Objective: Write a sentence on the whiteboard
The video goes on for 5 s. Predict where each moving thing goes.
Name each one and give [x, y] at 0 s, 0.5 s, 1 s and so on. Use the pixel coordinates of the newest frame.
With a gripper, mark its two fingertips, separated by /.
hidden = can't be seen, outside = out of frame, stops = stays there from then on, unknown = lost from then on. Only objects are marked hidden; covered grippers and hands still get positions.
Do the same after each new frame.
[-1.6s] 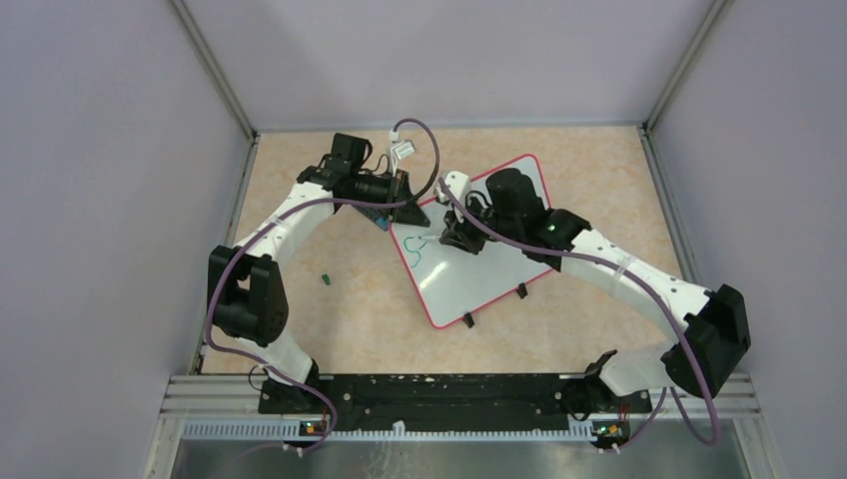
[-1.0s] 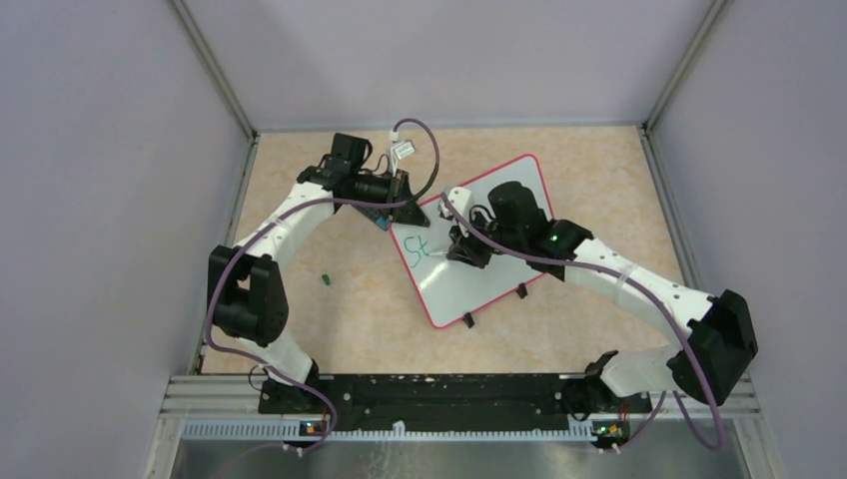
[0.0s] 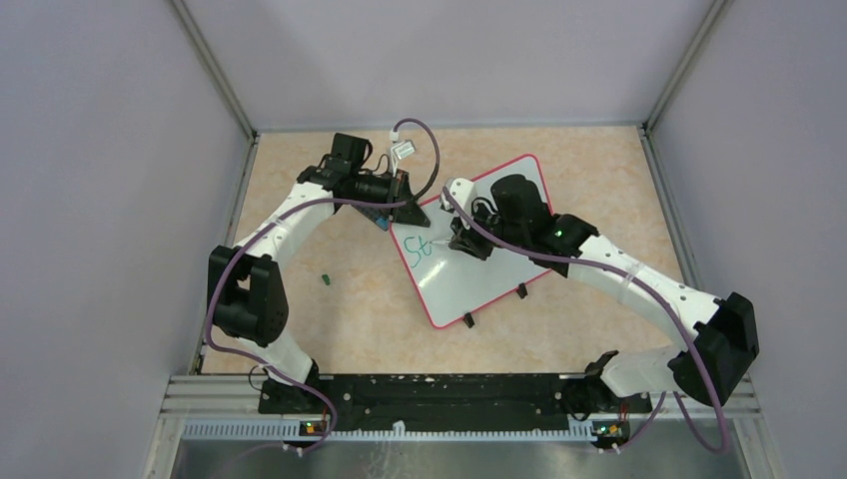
marker pen: [450, 243] [451, 242] [457, 254] [456, 245] [457, 241] [459, 240] [462, 240] [464, 239] stops
robot's right gripper: [451, 242]/[452, 239] [453, 240]/[454, 238] [457, 252]/[459, 250] [456, 246]/[457, 243] [458, 237]/[460, 234] [463, 239]/[464, 236] [464, 237]/[465, 235] [462, 239]/[464, 237] [467, 242]/[468, 240] [470, 235]/[471, 232] [466, 232]/[468, 229]

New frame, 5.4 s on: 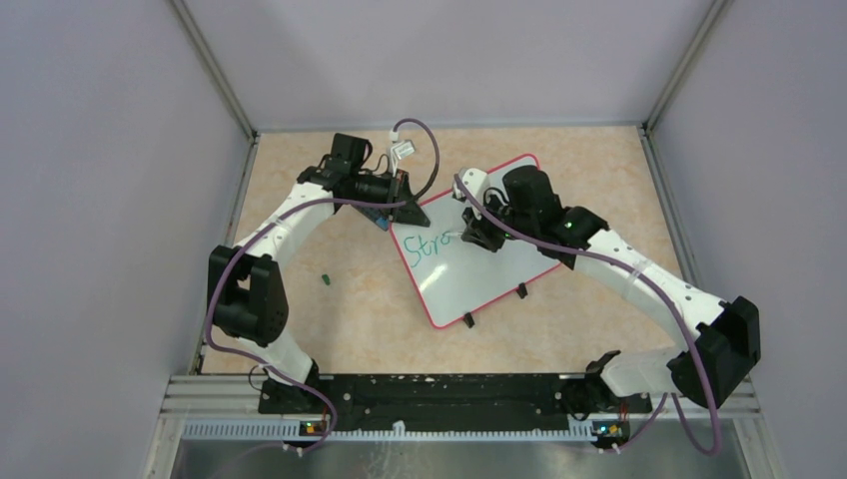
marker pen: [463, 234] [467, 236] [471, 231] [470, 235] [471, 237] [472, 230] [476, 230] [478, 236] [479, 233] stops
robot's right gripper: [464, 235]/[465, 232] [468, 234]/[469, 231] [473, 230]/[474, 227] [472, 236]/[474, 233] [473, 237]/[474, 235] [474, 227]/[475, 224] [478, 229]/[479, 226] [480, 237]/[481, 235] [486, 223]/[487, 221] stops

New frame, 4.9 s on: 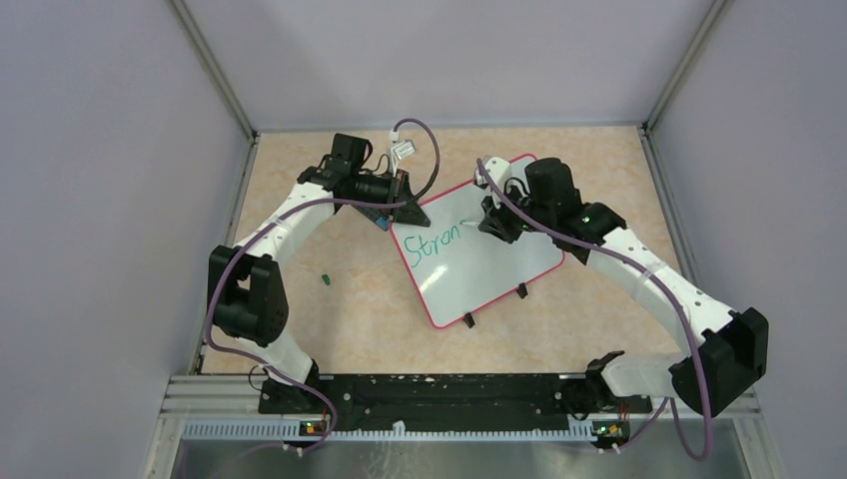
marker pen: [480, 226] [481, 233] [484, 223] [483, 222] [486, 243] [477, 250] [481, 247] [498, 239] [506, 234] [505, 227] [502, 223]
robot's right gripper: [481, 225]/[482, 222] [483, 234]/[485, 231] [486, 220]/[488, 218] [485, 221]/[487, 219] [486, 243]/[488, 240] [476, 249]/[478, 247] [481, 244]/[482, 242] [501, 237]/[502, 235] [508, 234]/[509, 232] [506, 225]/[508, 223] [502, 222]/[504, 220]

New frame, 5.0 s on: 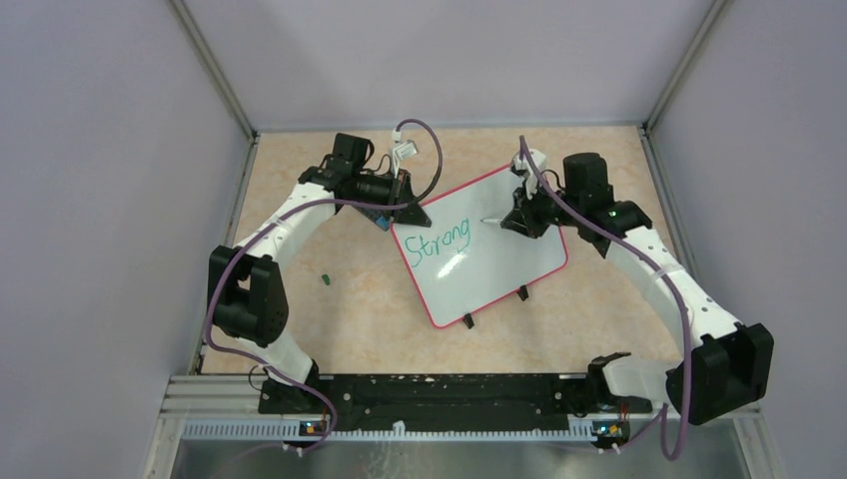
robot's right gripper: [502, 222]/[504, 220] [494, 225]/[496, 223] [493, 231]/[494, 229] [500, 232]/[502, 231] [503, 220]/[505, 218] [504, 227]/[505, 225] [512, 226]/[514, 224] [510, 210]/[512, 208] [510, 222]/[512, 220] [515, 230]/[517, 228] [516, 213]/[518, 211]

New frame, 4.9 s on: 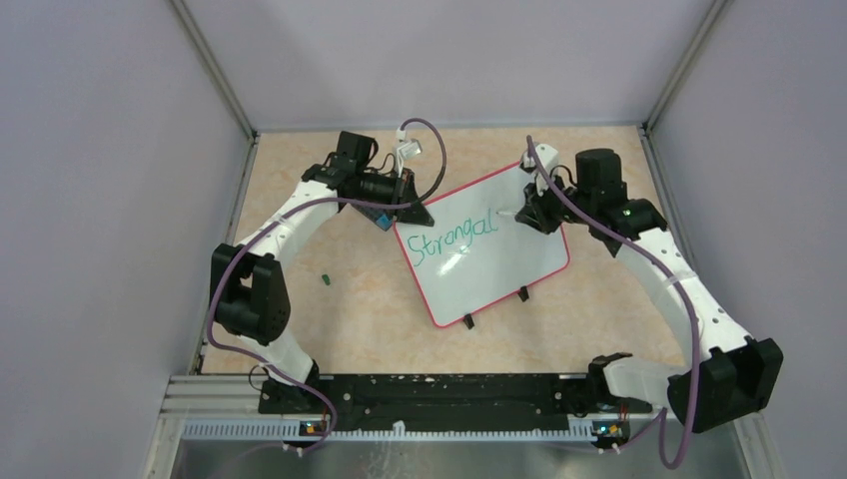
marker pen: [516, 216] [512, 215] [511, 215] [511, 216] [513, 218] [507, 238] [502, 254] [515, 235] [520, 226] [519, 230] [518, 234]
robot's right gripper: [518, 215]/[520, 213] [504, 219]/[506, 216] [506, 214]/[508, 212] [514, 214]/[515, 212] [516, 215]/[518, 213] [505, 235]/[507, 233] [496, 279]/[497, 276] [505, 260]/[507, 258] [522, 227]/[523, 225] [521, 233]/[523, 231] [520, 234]/[522, 232]

